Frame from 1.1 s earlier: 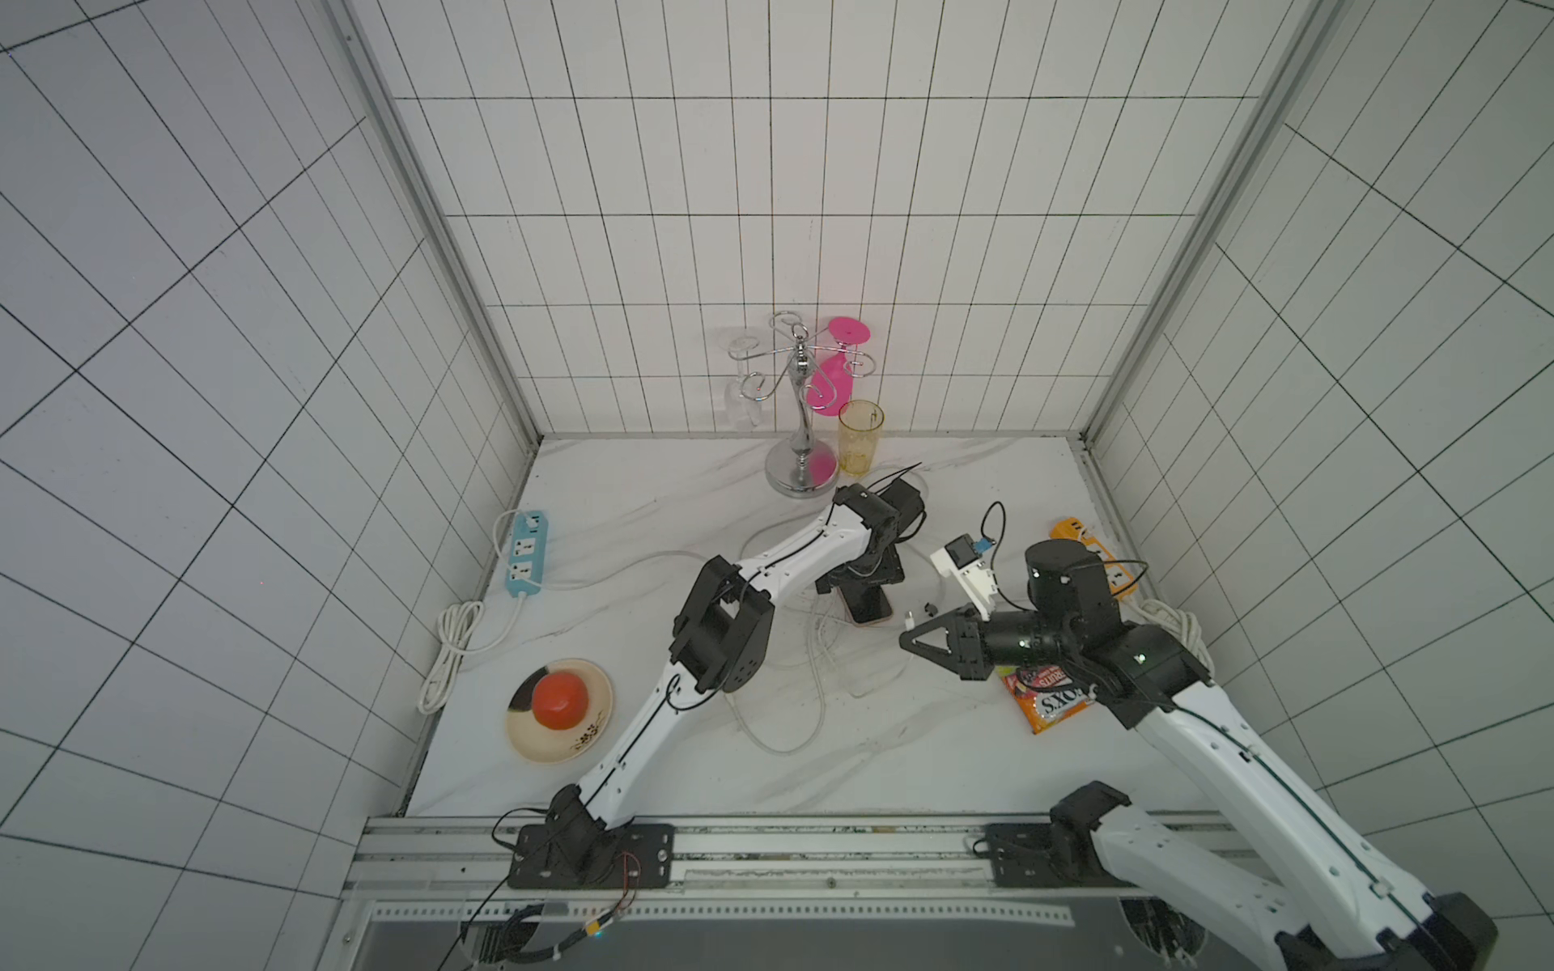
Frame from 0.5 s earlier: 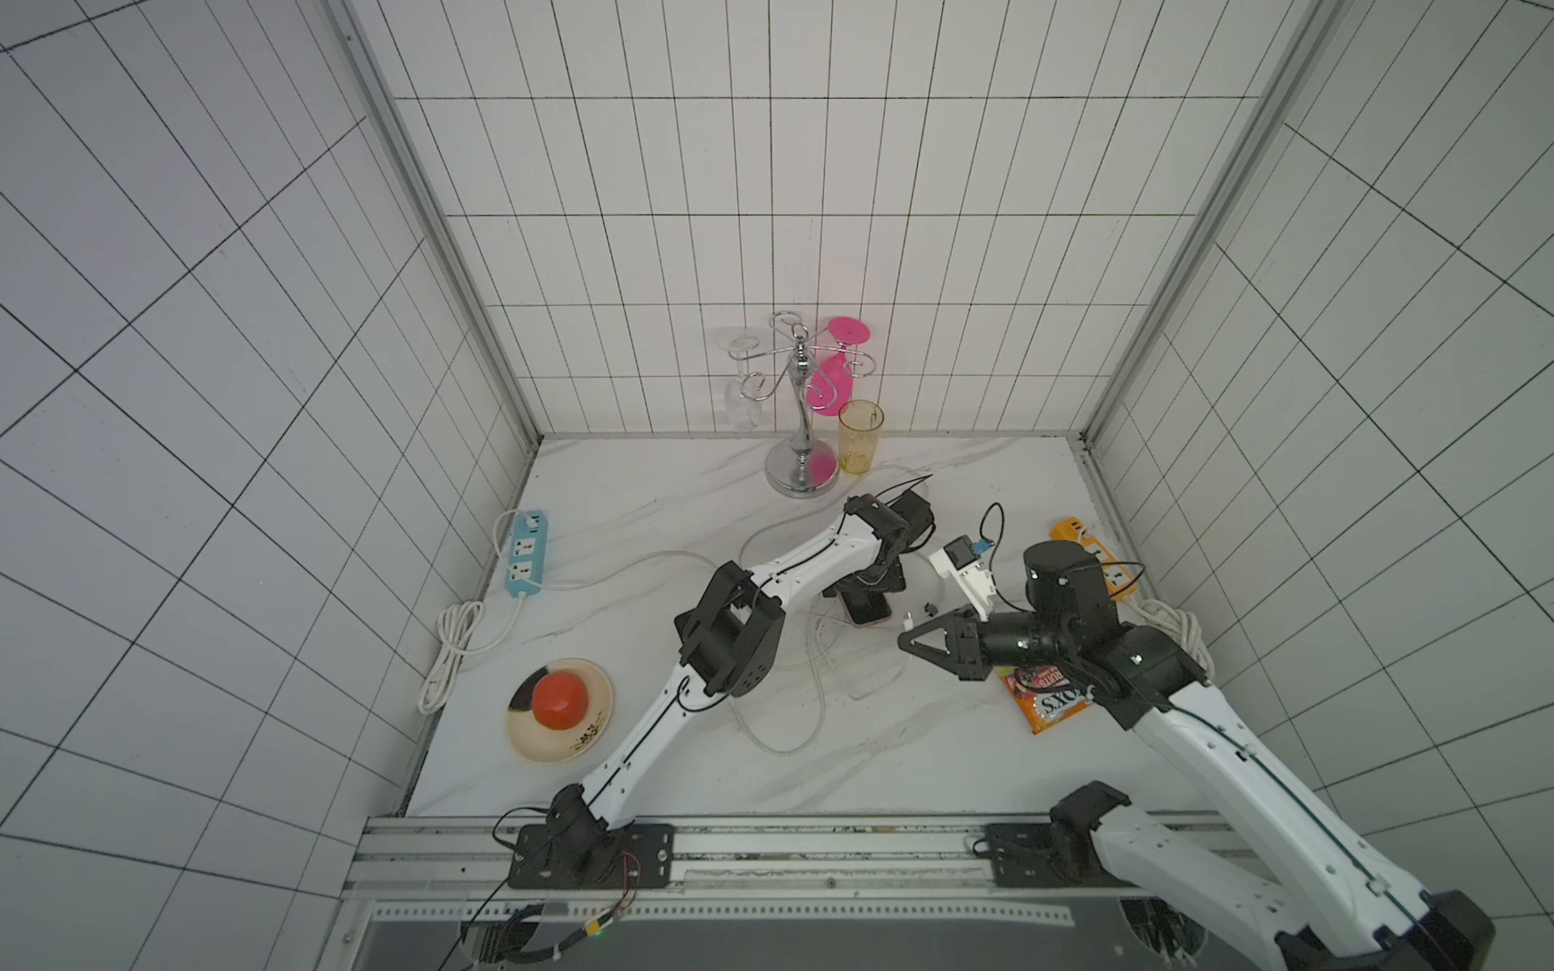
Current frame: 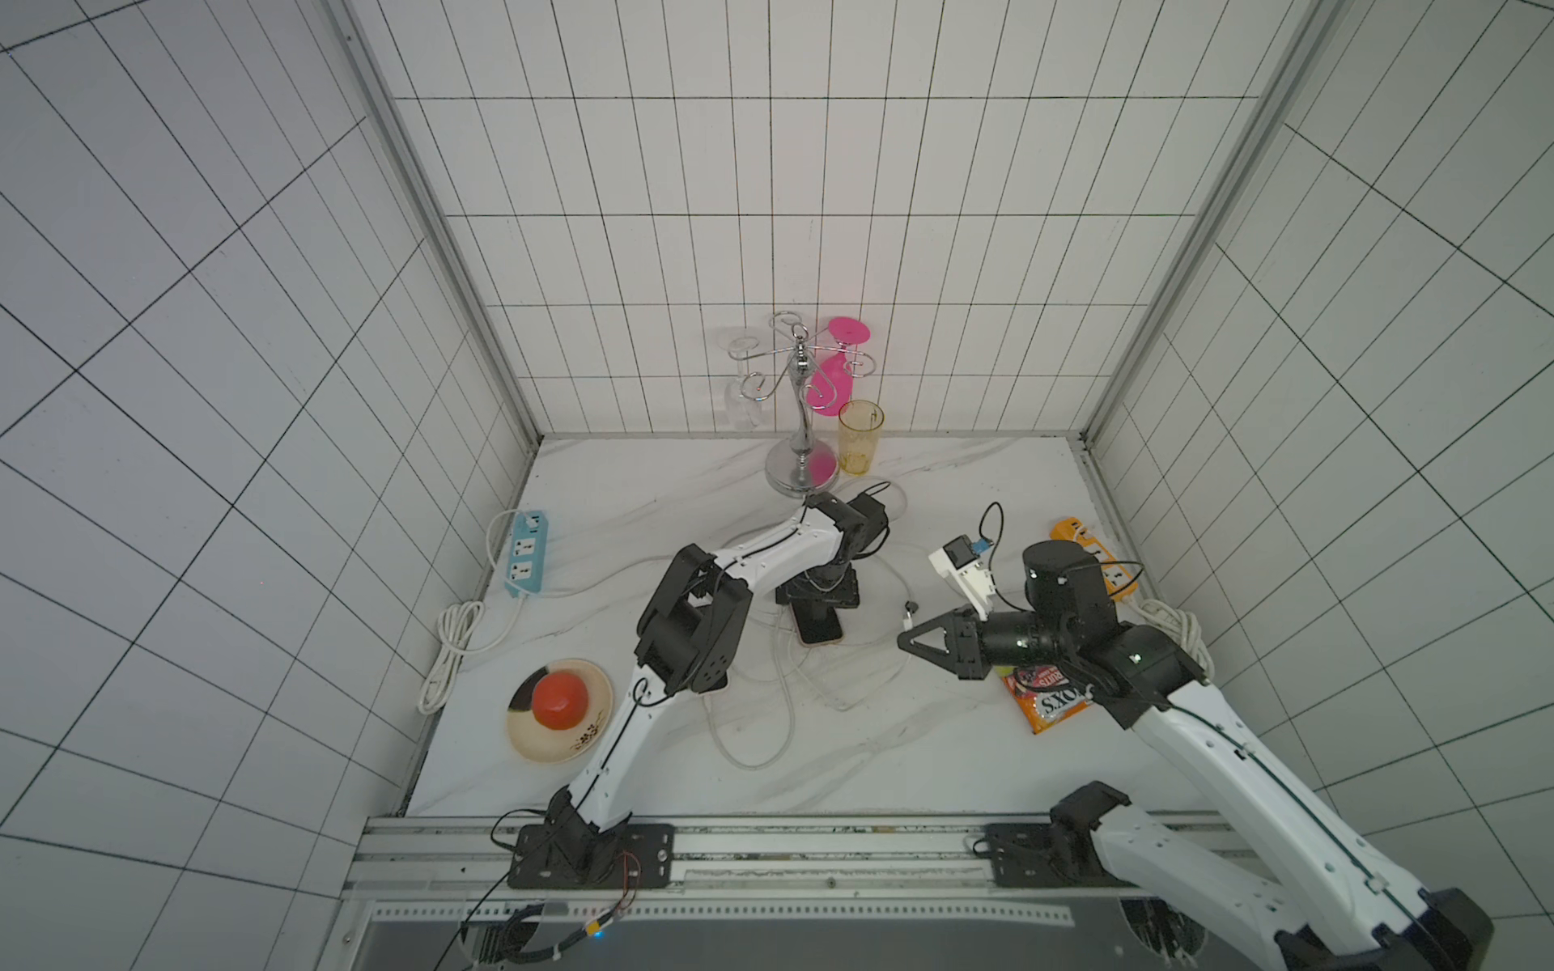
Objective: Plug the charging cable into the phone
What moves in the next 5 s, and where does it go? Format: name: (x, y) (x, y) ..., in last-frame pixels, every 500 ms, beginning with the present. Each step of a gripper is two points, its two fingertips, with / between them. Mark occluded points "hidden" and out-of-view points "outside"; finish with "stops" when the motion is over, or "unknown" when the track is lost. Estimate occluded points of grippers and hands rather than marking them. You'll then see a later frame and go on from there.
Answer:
black smartphone: (813, 604) (804, 604) (804, 604) (811, 570) (823, 553) (828, 571) stops
robot's left gripper: (786, 603)/(835, 606) (779, 604)/(830, 604) (783, 605)/(824, 601) (788, 569)/(832, 559) (801, 546)/(845, 528) (806, 565)/(850, 547) stops
robot's right gripper: (899, 641)/(900, 640) (895, 641)/(897, 640) (894, 640)/(896, 639) (892, 642)/(893, 641) (866, 662)/(867, 661) (850, 656)/(852, 656) (844, 645)/(845, 644) stops

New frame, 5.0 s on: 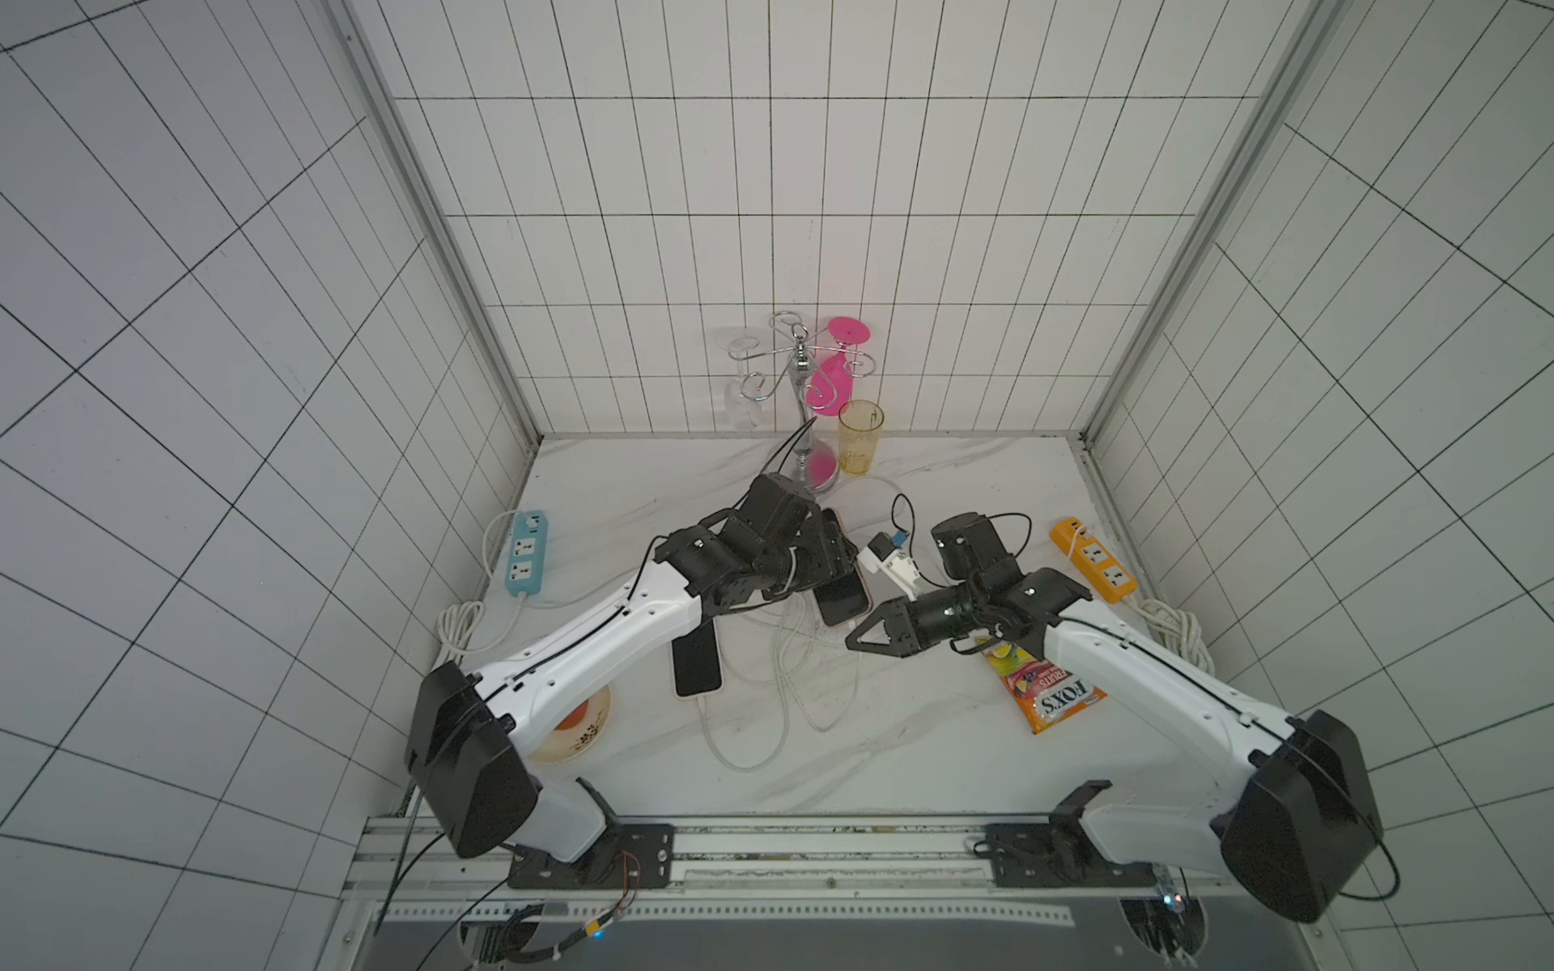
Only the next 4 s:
black smartphone: (833, 580) (813, 590) (818, 609) stops
robot's left gripper: (812, 574)/(856, 557) (792, 582)/(834, 562) (795, 606)/(838, 595) (797, 616)/(848, 609) (766, 580)/(827, 575) (585, 589)/(650, 569) (569, 590)/(626, 569) (577, 554)/(633, 539) (578, 555)/(635, 541)
robot's right gripper: (847, 640)/(849, 639) (848, 619)/(861, 612) (880, 634)/(900, 628) (884, 635)/(905, 630) (908, 609)/(942, 608) (1008, 583)/(1066, 596) (1061, 586)/(1115, 608) (1035, 563)/(1094, 581) (1032, 555)/(1092, 572)

